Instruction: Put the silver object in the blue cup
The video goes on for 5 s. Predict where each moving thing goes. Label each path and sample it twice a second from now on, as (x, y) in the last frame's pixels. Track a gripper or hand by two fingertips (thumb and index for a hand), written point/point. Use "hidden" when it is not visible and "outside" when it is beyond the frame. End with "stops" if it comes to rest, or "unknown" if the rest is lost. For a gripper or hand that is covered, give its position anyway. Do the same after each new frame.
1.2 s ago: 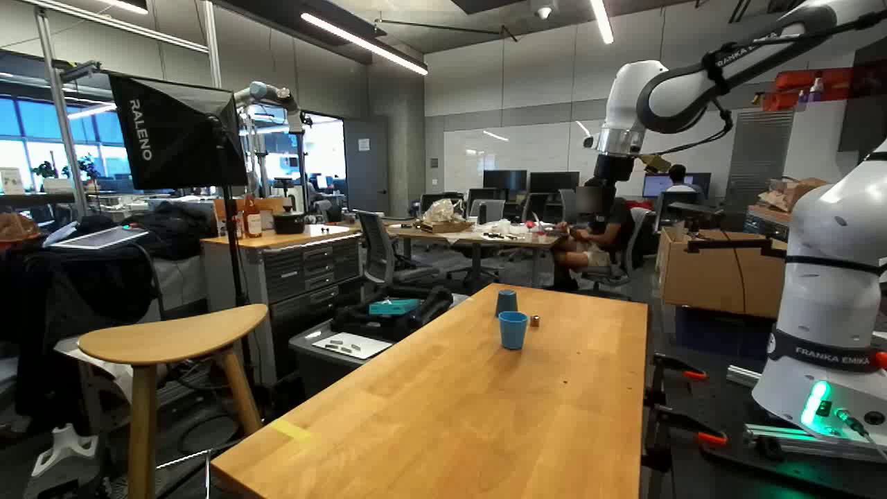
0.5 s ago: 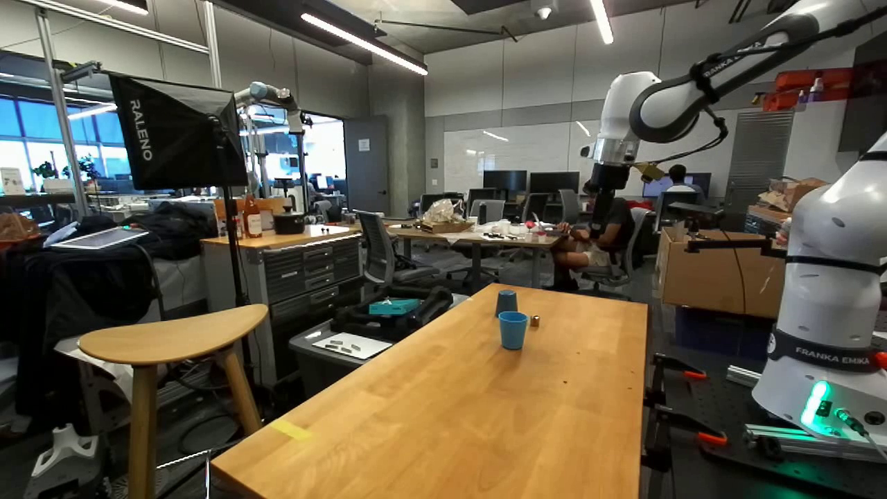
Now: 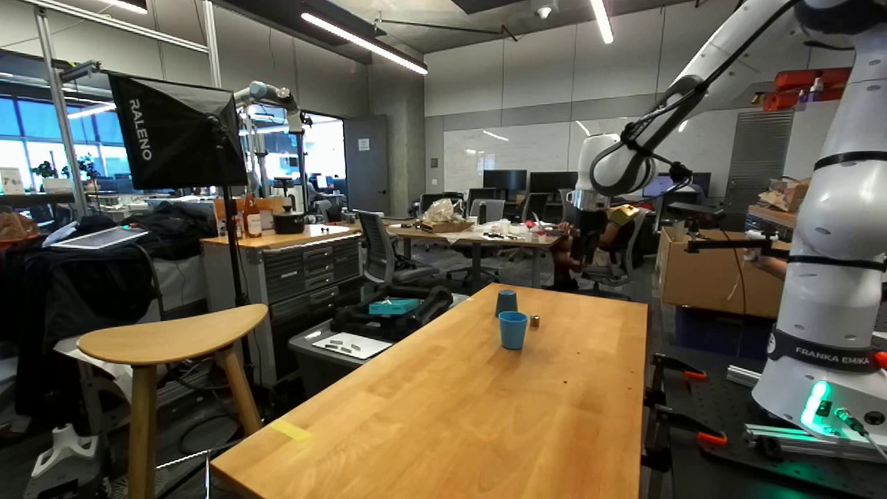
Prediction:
small silver object: (535, 322) (535, 322) (535, 322) (535, 322) (535, 322) (535, 322) (535, 322) (534, 321) (529, 316) (508, 296) (506, 290)
human hand: (754, 256)/(750, 261) (720, 251)/(716, 258) (714, 255)/(711, 263) (733, 255)/(729, 262) (751, 249)/(748, 255) outside outside outside outside outside outside
gripper: (588, 262)/(578, 271) (566, 284)/(552, 295) (543, 301)/(527, 311) (535, 311)/(517, 319) (539, 309)/(521, 318) (540, 310)/(521, 319) (540, 314)/(522, 322) (537, 322)/(530, 325) (533, 318)/(526, 320) (516, 300)/(509, 301) (514, 295)/(508, 295)

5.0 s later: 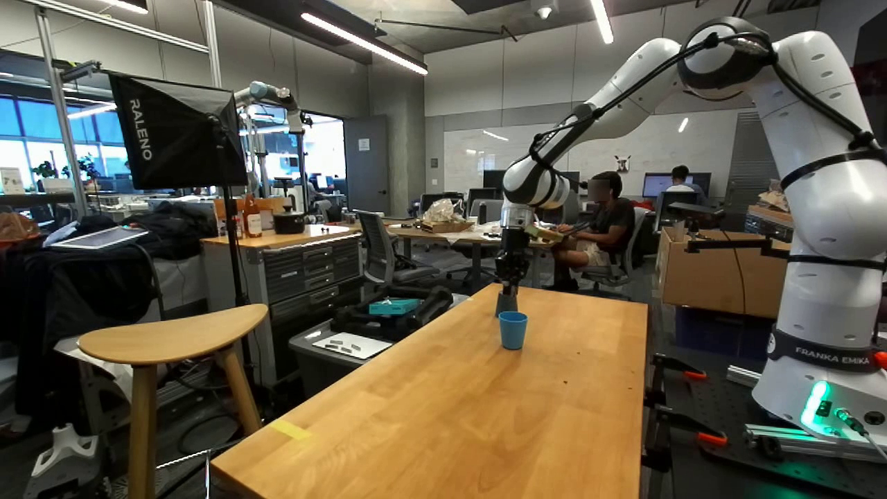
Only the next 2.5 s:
small silver object: (506, 290) (508, 300) (510, 310) hidden hidden hidden
gripper: (514, 295)/(508, 295) (521, 308)/(516, 308) (517, 314)/(511, 315) (520, 321)/(513, 322) (524, 319)/(509, 320) (521, 307)/(503, 308)

